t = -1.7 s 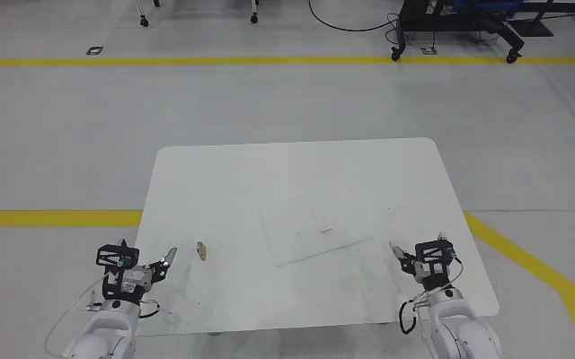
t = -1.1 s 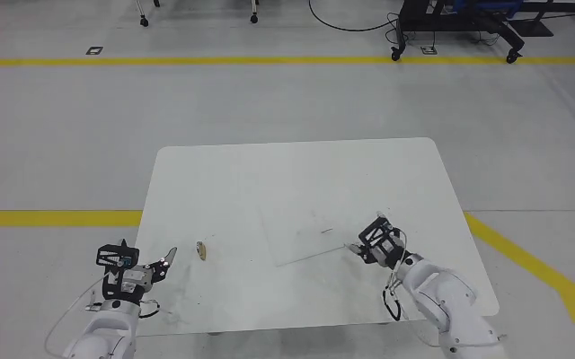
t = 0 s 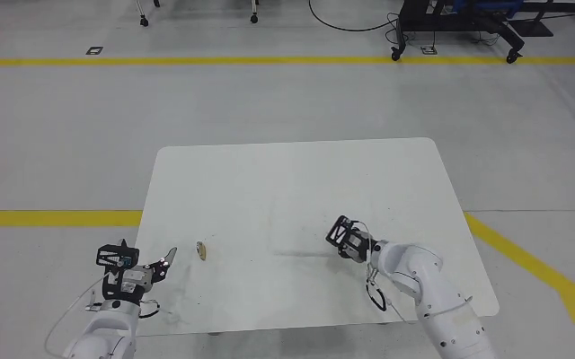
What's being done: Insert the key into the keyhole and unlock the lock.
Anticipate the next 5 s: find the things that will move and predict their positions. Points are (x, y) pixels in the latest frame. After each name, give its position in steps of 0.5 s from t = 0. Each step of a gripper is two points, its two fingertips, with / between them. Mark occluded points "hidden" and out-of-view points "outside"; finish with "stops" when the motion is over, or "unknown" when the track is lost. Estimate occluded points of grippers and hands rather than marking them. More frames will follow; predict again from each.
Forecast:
small silver key: hidden hidden hidden hidden (333, 250) (312, 261) (311, 254) (311, 250) (310, 248) (309, 248) (318, 239)
transparent plastic sheet: (321, 225) (324, 228) (328, 232) stops
robot's left gripper: (122, 241)/(179, 250) (121, 241)/(179, 250) (179, 214)/(227, 250) (232, 197)/(269, 234) (234, 202)/(273, 238) (279, 227)/(286, 260) (302, 235)/(306, 253) (305, 244)/(306, 249) (308, 246)/(308, 246) (303, 244)/(303, 245) (301, 242)/(301, 247)
robot's right gripper: (330, 236)/(330, 235) (339, 233)/(339, 233) (330, 244)/(331, 243) (326, 249)/(326, 249) (331, 251)/(331, 251) (312, 267)/(312, 266) (309, 254)/(309, 253) (312, 250)/(312, 250) (310, 252)/(310, 251) (310, 259)/(310, 247) (310, 254)/(310, 254)

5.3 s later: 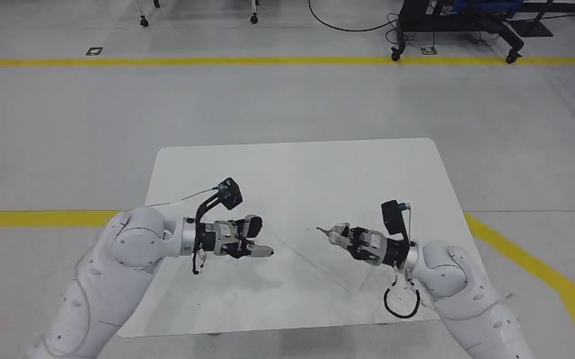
small silver key: (325, 232) (329, 227) (329, 227) (329, 227) (328, 226) (329, 218) (330, 207) (330, 197) (323, 197) (313, 199) (345, 192)
brass padlock: (201, 250) (201, 250) (201, 250) (201, 250) (203, 256) (226, 250) (255, 241) (284, 232) (292, 223) (294, 215) (283, 203)
robot's left gripper: (260, 224)/(272, 255) (169, 266)/(208, 271) (189, 252)/(206, 251) (194, 246)/(202, 245) (201, 252)/(202, 252) (205, 232)/(205, 232) (242, 240)/(242, 240) (290, 227)/(290, 227) (293, 214)/(293, 214) (301, 203)/(301, 203) (273, 180)/(273, 180)
robot's right gripper: (327, 235)/(327, 235) (331, 231)/(331, 231) (331, 231)/(331, 231) (331, 231)/(331, 231) (331, 231)/(331, 231) (331, 231)/(331, 231) (331, 231)/(331, 231) (334, 199)/(334, 199) (331, 194)/(331, 194) (315, 203)/(315, 203) (360, 195)/(359, 194)

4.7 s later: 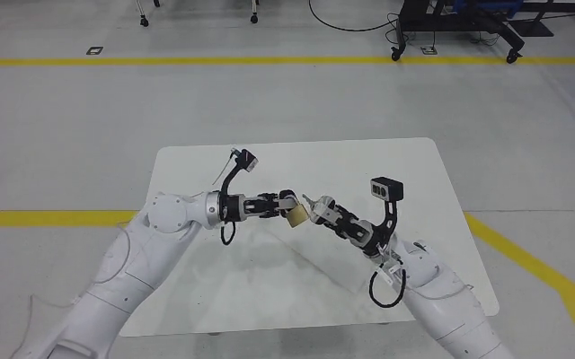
small silver key: (309, 200) (368, 186) (355, 182) (323, 181) (320, 178) (318, 182) stops
brass padlock: (295, 212) (274, 197) (282, 181) (296, 165) (297, 161) (300, 160) (303, 162) stops
robot's left gripper: (299, 202)/(299, 202) (280, 184)/(279, 184) (293, 191)/(293, 191) (307, 153)/(306, 153) stops
robot's right gripper: (315, 206)/(315, 206) (384, 190)/(384, 190) (376, 186)/(376, 186) (317, 189)/(318, 189) (323, 182)/(323, 182) (322, 184)/(322, 184) (315, 190)/(315, 190) (317, 189)/(318, 189) (316, 188)/(316, 188) (312, 188)/(312, 188) (317, 184)/(317, 184)

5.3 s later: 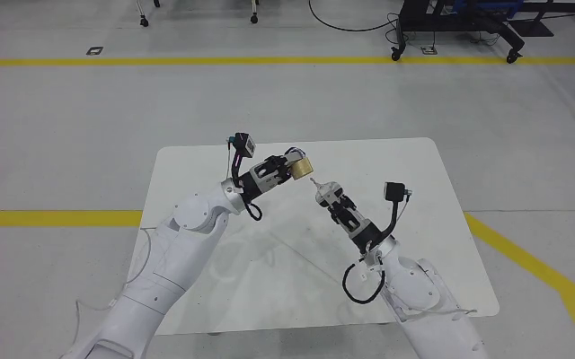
small silver key: (315, 183) (317, 180) (318, 176) (320, 174) stops
brass padlock: (299, 164) (303, 162) (306, 160) (308, 160) (309, 158) (310, 158) stops
robot's left gripper: (305, 152)/(305, 152) (309, 148)/(309, 148) (311, 146)/(310, 146) (311, 149)/(311, 148) (312, 147)/(312, 146) stops
robot's right gripper: (320, 186)/(320, 186) (324, 185)/(324, 185) (324, 179)/(324, 179) (325, 177)/(324, 177) (327, 176)/(327, 176) (326, 178)/(326, 178) (325, 178)/(325, 178) (326, 177)/(326, 177) (327, 175)/(327, 175) stops

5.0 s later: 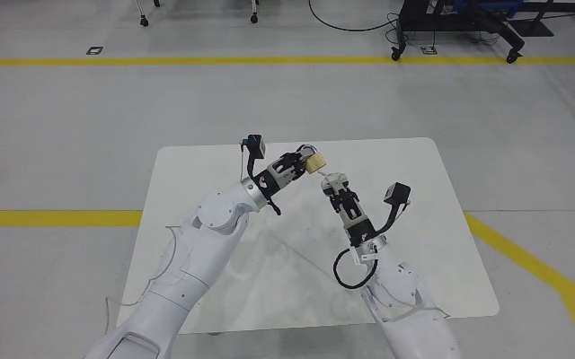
small silver key: (323, 173) (323, 173) (322, 172) (322, 172) (323, 171) (324, 171) (322, 172) (322, 172) (324, 176) (331, 185) (332, 190)
robot's left gripper: (316, 148)/(316, 148) (316, 149)/(316, 149) (316, 148)/(316, 148) (314, 148)/(314, 147) (314, 148)/(314, 148) (315, 149)/(315, 149) (316, 148)/(316, 148) (316, 149)/(316, 149) (316, 152)/(316, 151) (306, 155)/(306, 155) (311, 159)/(311, 159)
robot's right gripper: (330, 173)/(330, 173) (331, 171)/(331, 171) (329, 170)/(329, 171) (332, 169)/(332, 169) (331, 168)/(331, 168) (331, 168)/(331, 169) (326, 172)/(326, 172) (322, 172)/(322, 173) (323, 173)/(323, 173) (333, 190)/(333, 191) (331, 192)/(331, 192)

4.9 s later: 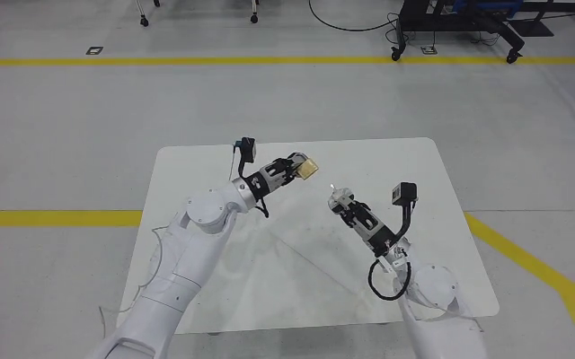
small silver key: (333, 188) (327, 198) (329, 196) (330, 195) (330, 195) (330, 195) (328, 192) (327, 192) (328, 194) (326, 193) (323, 188)
brass padlock: (305, 166) (320, 183) (322, 182) (322, 182) (322, 184) (322, 184) (319, 182) (318, 182) (320, 186) (319, 186) (315, 181)
robot's left gripper: (307, 157)/(307, 157) (323, 176)/(323, 176) (325, 174)/(325, 173) (325, 175)/(325, 175) (325, 177)/(325, 177) (326, 179)/(326, 179) (326, 180)/(326, 180) (317, 170)/(317, 170) (325, 181)/(325, 180) stops

